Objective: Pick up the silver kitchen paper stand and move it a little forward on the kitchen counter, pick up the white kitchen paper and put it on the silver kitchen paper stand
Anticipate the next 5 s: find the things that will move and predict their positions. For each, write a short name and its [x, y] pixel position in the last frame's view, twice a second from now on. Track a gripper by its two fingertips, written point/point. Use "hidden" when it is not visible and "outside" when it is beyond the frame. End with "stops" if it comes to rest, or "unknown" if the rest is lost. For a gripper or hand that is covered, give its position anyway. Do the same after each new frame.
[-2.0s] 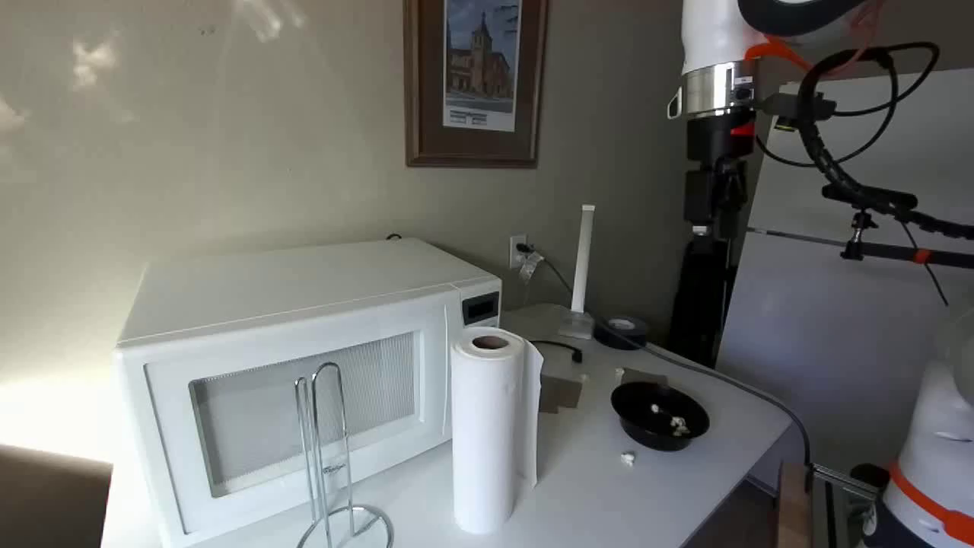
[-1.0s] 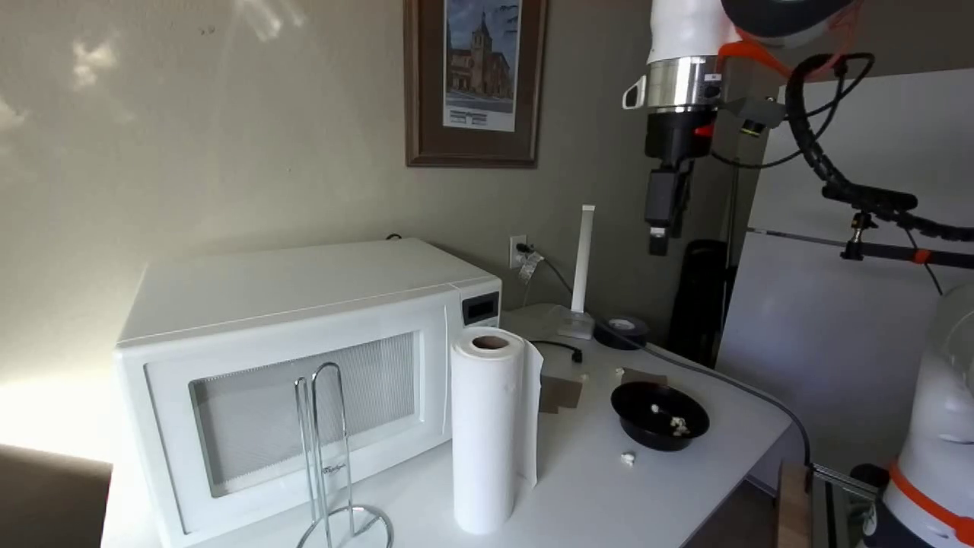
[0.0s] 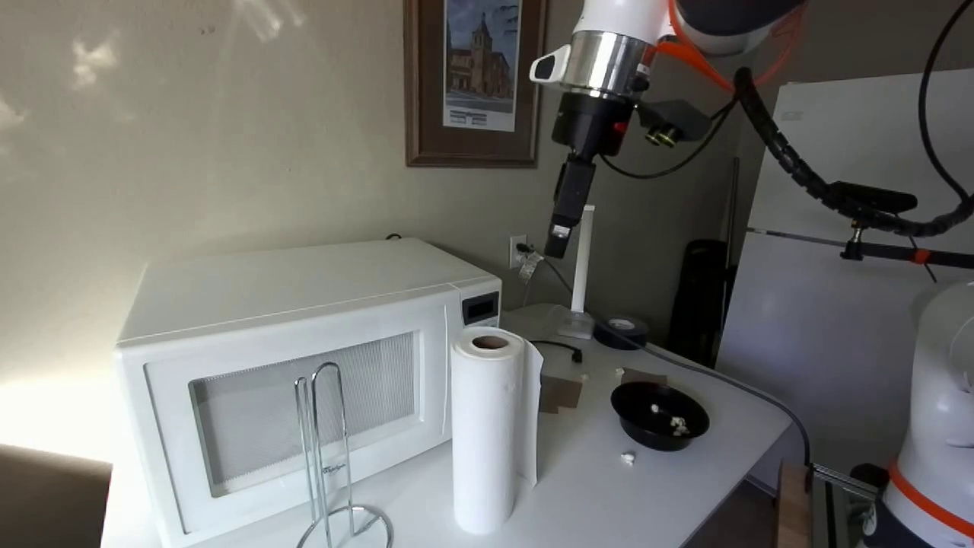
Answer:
gripper: [555, 237]/[553, 257] [465, 278]/[476, 305] [422, 312]/[444, 340] [419, 310]/[441, 338] [379, 336]/[393, 368] [349, 352]/[361, 385] [340, 364]/[349, 393] [337, 369]/[345, 393] [335, 374]/[340, 389] stops

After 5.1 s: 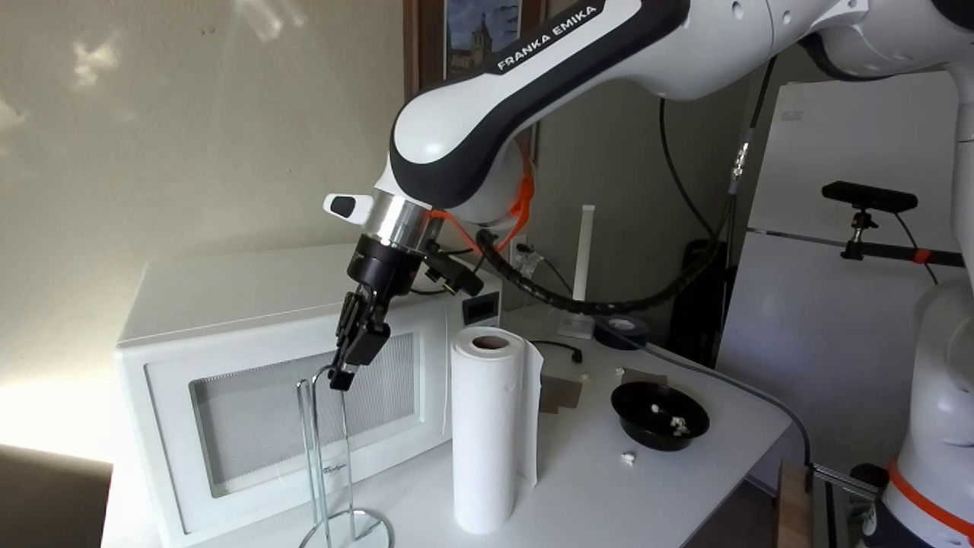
silver wire paper towel stand: [336, 464] [333, 467] [333, 469] [331, 469] [337, 469] [351, 472] [358, 481] [362, 485] [366, 490] [370, 495] [371, 496]
gripper: [337, 379]/[340, 389] [337, 380]/[338, 383] [336, 381]/[337, 384] [332, 382]/[332, 385] [337, 387]/[337, 390] [350, 385]/[349, 388] [356, 394]/[355, 397] [362, 400]/[361, 403] [368, 404]/[366, 407] [375, 393]/[365, 414] [384, 355]/[363, 396]

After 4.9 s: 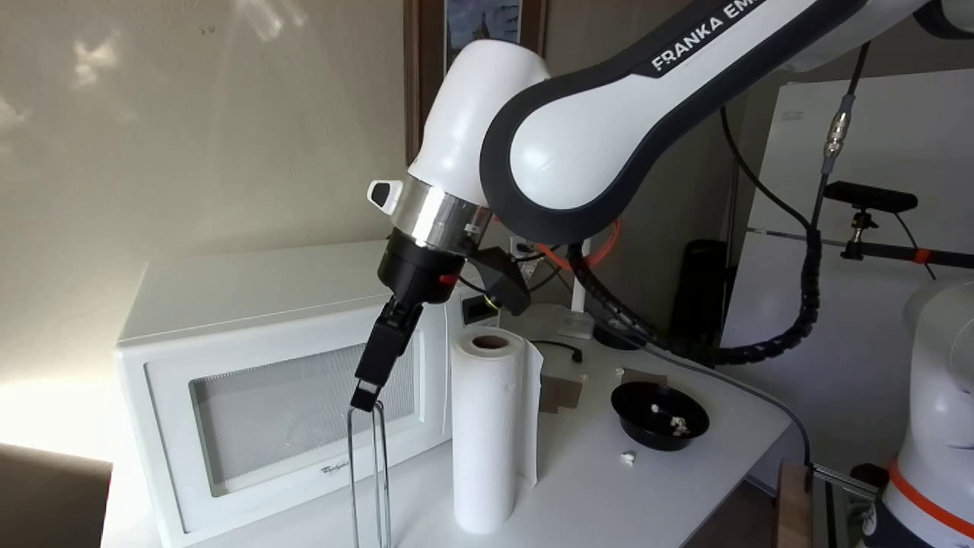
white paper towel roll: [490, 429] [490, 429] [490, 429] [490, 429] [490, 429] [490, 429] [490, 428] [487, 420] [478, 394] [473, 335] [443, 285]
gripper: [382, 368]/[363, 406] [408, 315]/[391, 350] [479, 265]/[469, 284] [515, 282]/[509, 299] [525, 313]/[521, 333] [510, 314]/[504, 337] [500, 330]/[495, 346] [490, 338]/[489, 343] [478, 301]/[477, 304] [473, 233]/[473, 235] [447, 183]/[447, 184]

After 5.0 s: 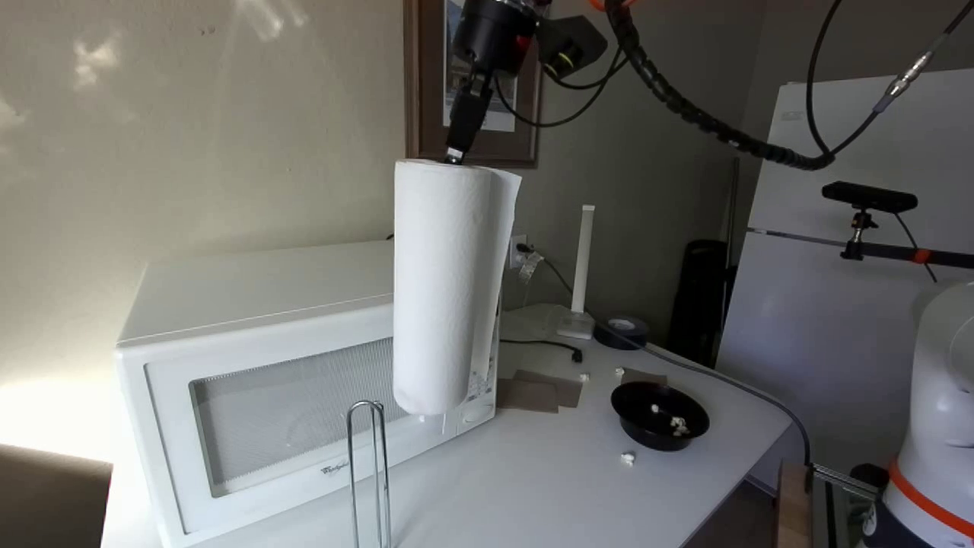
white paper towel roll: [443, 285] [427, 285] [411, 285] [398, 291] [395, 311] [394, 331] [391, 348] [386, 364] [384, 377] [386, 396] [387, 416]
gripper: [447, 183]/[447, 184] [429, 143]/[429, 144] [414, 161]/[414, 162] [401, 183]/[401, 184] [396, 202]/[396, 203] [393, 222]/[394, 223] [390, 237]/[390, 239] [380, 254]/[381, 256] [379, 266]/[380, 268] [380, 286]/[381, 288] [375, 307]/[377, 310]

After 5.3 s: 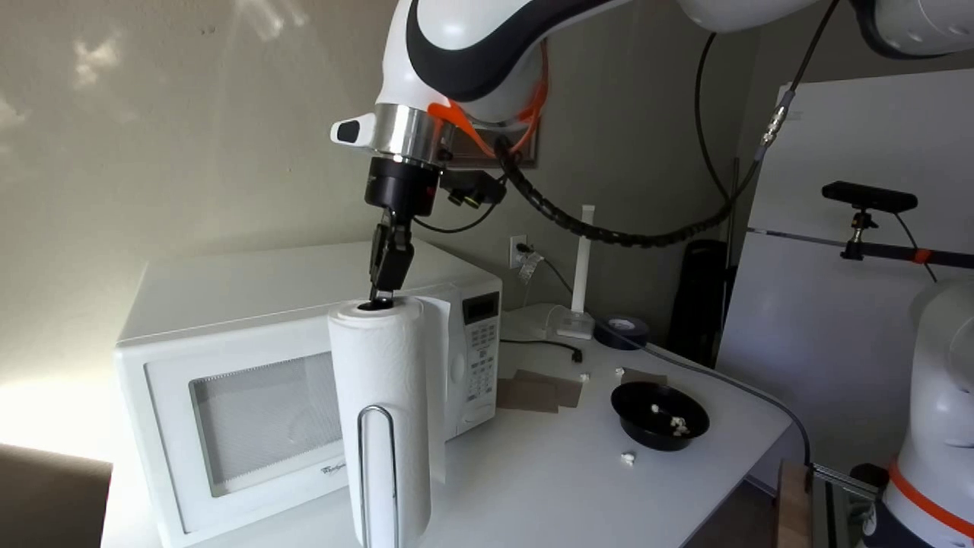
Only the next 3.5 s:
white paper towel roll: [388, 426] [390, 441] [391, 453] [393, 461] [395, 465] stops
gripper: [378, 316]/[379, 319] [380, 332]/[381, 336] [382, 348]/[384, 352] [384, 357]/[386, 361] [386, 362]/[388, 367] [383, 353]/[392, 372] [376, 309]/[389, 337] [383, 240]/[400, 261]

